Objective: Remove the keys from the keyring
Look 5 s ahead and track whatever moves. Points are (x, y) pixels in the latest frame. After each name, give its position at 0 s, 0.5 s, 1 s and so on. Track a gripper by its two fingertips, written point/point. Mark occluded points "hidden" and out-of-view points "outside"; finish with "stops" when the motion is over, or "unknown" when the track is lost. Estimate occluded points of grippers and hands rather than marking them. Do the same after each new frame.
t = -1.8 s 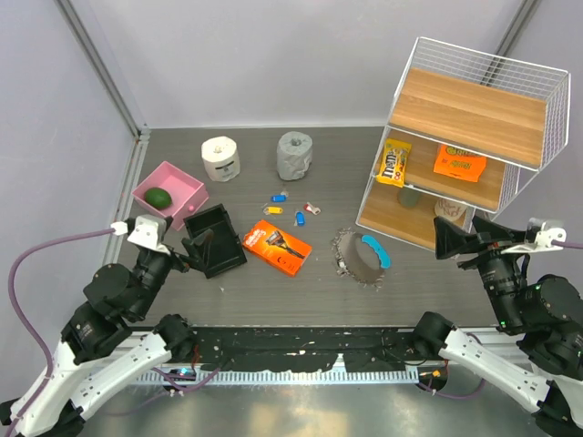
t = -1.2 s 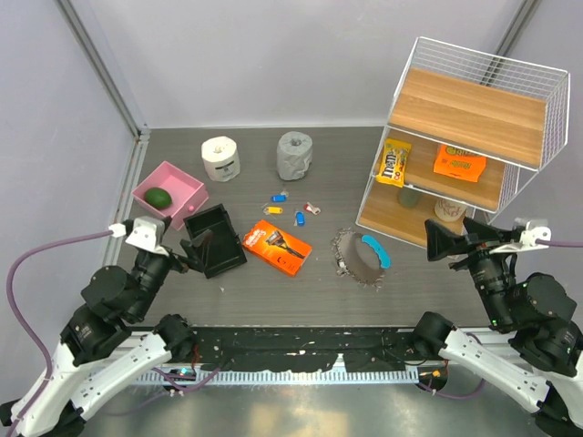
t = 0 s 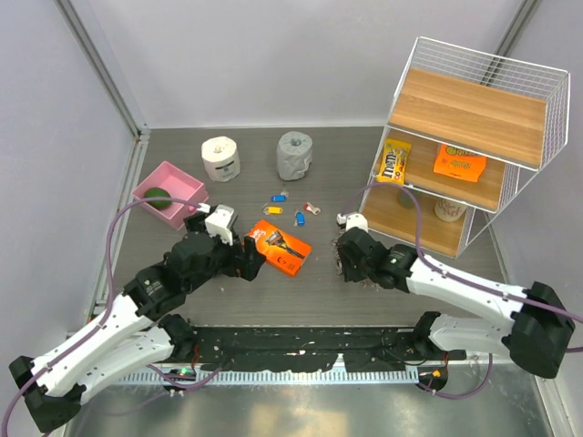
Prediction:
metal keyring with blue handle: (362, 259) (362, 259) (360, 265) (357, 271) (347, 272) (337, 272) (331, 272) (331, 272) (327, 272) (320, 276) (316, 279)
robot's left gripper: (235, 245)/(265, 256) (236, 246)/(265, 257) (236, 245)/(265, 257) (249, 245)/(276, 259) (278, 240)/(297, 262) (301, 243)/(311, 264) (313, 256)/(318, 272) (317, 259)/(321, 274) (324, 262)/(327, 277) (322, 265)/(322, 265) (304, 258)/(305, 258)
robot's right gripper: (345, 270)/(353, 268) (343, 274)/(351, 271) (348, 267)/(349, 267) (348, 250)/(348, 250) (343, 246)/(343, 246) (334, 247)/(334, 247) (329, 247)/(329, 247) (328, 247)/(328, 247) (327, 248)/(327, 247) (330, 248)/(330, 248) (321, 267)/(328, 258)

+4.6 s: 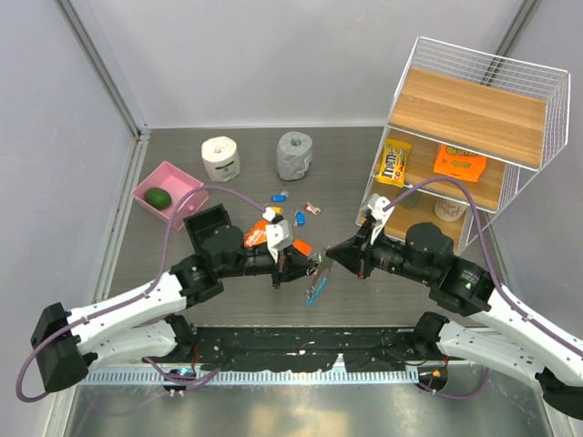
metal keyring with blue handle: (318, 277) (316, 280) (314, 282) (312, 290) (309, 300) (292, 300) (286, 303) (293, 304) (304, 291) (327, 284) (340, 278)
robot's left gripper: (317, 265)/(317, 266) (300, 259)/(301, 260) (287, 275)/(287, 276) (294, 291)/(294, 292) (291, 303)/(292, 304) (285, 301)/(285, 302) (283, 300)/(283, 301) (282, 299)/(282, 300) (285, 289)/(286, 290) (304, 278)/(305, 281) (318, 264)/(322, 272)
robot's right gripper: (329, 251)/(329, 250) (321, 273)/(331, 258) (323, 270)/(333, 248) (311, 285)/(318, 254) (312, 302)/(311, 263) (301, 294)/(299, 273) (309, 306)/(305, 270) (298, 308)/(294, 282) (309, 283)/(309, 281) (322, 274)/(323, 273) (333, 266)/(333, 264)

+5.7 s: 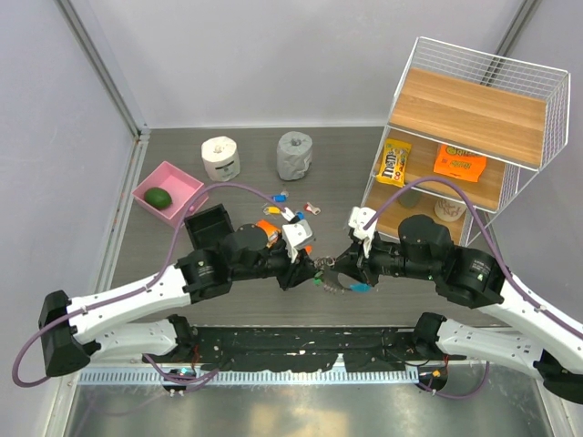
metal keyring with blue handle: (343, 276) (341, 279) (340, 282) (340, 284) (342, 285) (344, 284) (344, 287) (342, 288) (340, 287) (322, 283) (303, 280)
robot's left gripper: (315, 265)/(318, 271) (311, 269)/(311, 271) (308, 269)/(309, 270) (309, 268)/(309, 269) (313, 272)/(314, 274) (314, 269)/(319, 279) (316, 278)/(319, 287) (314, 281)/(314, 282) (306, 274)/(306, 275) (290, 267)/(290, 267) (276, 266)/(276, 266)
robot's right gripper: (332, 266)/(333, 264) (330, 267)/(331, 265) (329, 273)/(330, 271) (330, 275)/(330, 273) (332, 277)/(332, 275) (333, 277)/(334, 275) (333, 280)/(333, 278) (334, 280)/(335, 278) (332, 279)/(332, 278) (320, 293)/(323, 274) (311, 282)/(312, 270)

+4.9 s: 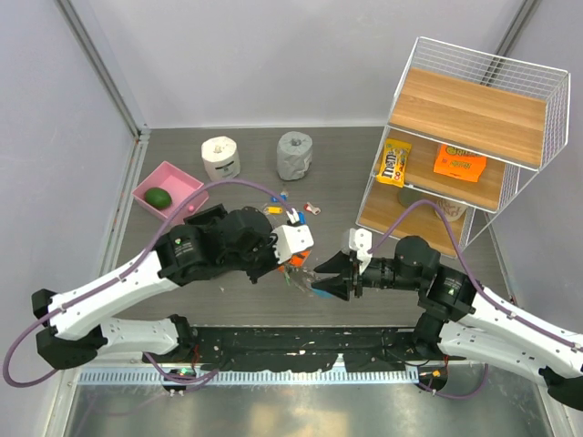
metal keyring with blue handle: (307, 280) (283, 280) (282, 298) (290, 302) (278, 290) (277, 299) (265, 294) (280, 299) (284, 298) (279, 302) (295, 301)
robot's left gripper: (279, 263)/(280, 263) (273, 271)/(273, 272) (273, 273)/(273, 274) (272, 273)/(272, 274) (271, 273)/(271, 274) (278, 281)/(279, 282) (278, 278)/(278, 278) (277, 280)/(277, 281) (277, 281)/(277, 282) (280, 280)/(280, 281) (284, 283)/(284, 284)
robot's right gripper: (312, 285)/(314, 270) (306, 275)/(308, 264) (291, 278)/(292, 267) (281, 278)/(281, 270) (280, 274)/(280, 274) (294, 281)/(294, 280) (293, 295)/(291, 279) (290, 287)/(289, 275) (284, 284)/(284, 283) (292, 282)/(292, 282) (296, 277)/(296, 277)

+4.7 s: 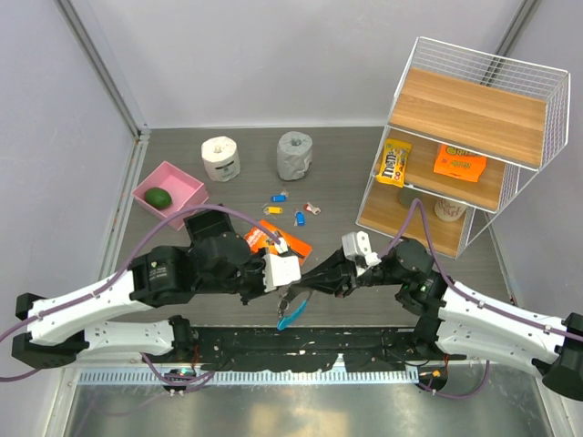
metal keyring with blue handle: (294, 301) (296, 300) (296, 299) (290, 298) (294, 299) (291, 301) (285, 300) (281, 302) (277, 301) (274, 300) (274, 295)
robot's left gripper: (282, 281)/(282, 282) (285, 284)/(285, 284) (284, 275)/(284, 276) (286, 274)/(287, 275) (289, 276)/(289, 277) (289, 277)/(289, 278) (286, 272)/(286, 272) (281, 273)/(281, 273) (274, 271)/(274, 272) (271, 270)/(271, 271) (270, 267)/(270, 268)
robot's right gripper: (294, 281)/(294, 281) (297, 275)/(297, 275) (299, 272)/(299, 271) (301, 273)/(301, 272) (301, 276)/(301, 276) (298, 279)/(298, 279) (295, 280)/(295, 279) (289, 287)/(289, 286) (280, 286)/(280, 286) (278, 297)/(277, 278) (287, 304)/(285, 282)

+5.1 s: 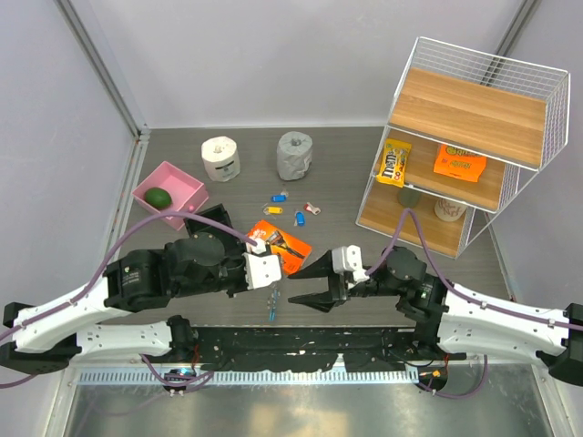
metal keyring with blue handle: (274, 293) (290, 295) (282, 306) (266, 303) (262, 305) hidden (273, 298) (282, 303) (273, 301) stops
robot's right gripper: (289, 298)/(288, 277) (286, 278)/(287, 266) (278, 280)/(279, 271) (277, 281)/(277, 280) (273, 288)/(273, 287) (277, 300)/(277, 283) (288, 294)/(288, 277) (282, 286)/(282, 272) (277, 281)/(277, 281) (274, 289)/(275, 289) (273, 299)/(275, 285)

